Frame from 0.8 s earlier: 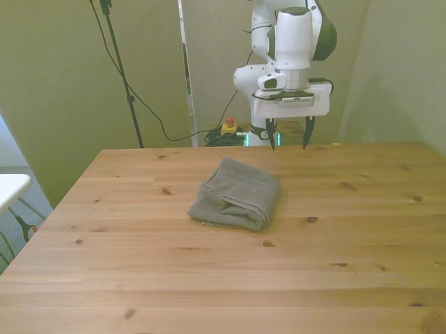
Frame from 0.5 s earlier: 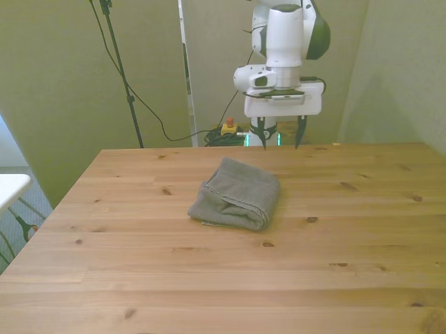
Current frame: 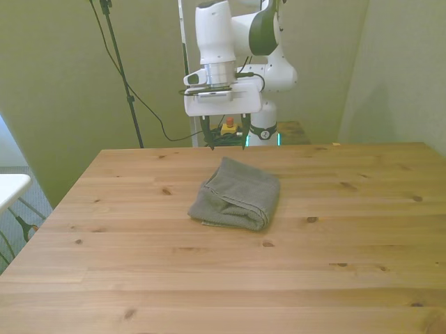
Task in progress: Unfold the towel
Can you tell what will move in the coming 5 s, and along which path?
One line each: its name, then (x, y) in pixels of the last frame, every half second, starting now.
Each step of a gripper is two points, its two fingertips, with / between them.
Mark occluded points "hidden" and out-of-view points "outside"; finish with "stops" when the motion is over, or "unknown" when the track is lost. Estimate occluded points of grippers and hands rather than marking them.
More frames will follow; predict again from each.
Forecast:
gray towel: (237, 196) (237, 196) (237, 196) (237, 196) (237, 196) (238, 196) (245, 195) (256, 197) (270, 201) (274, 206) (277, 210)
gripper: (215, 146)/(243, 146) (205, 158)/(230, 154) (213, 167)/(238, 160) (215, 172)/(240, 165) (219, 172)/(237, 166) (223, 168)/(229, 166) (251, 149)/(251, 149) (294, 142)/(294, 142) (318, 156)/(318, 156) (324, 165)/(325, 164) (303, 169)/(320, 165)

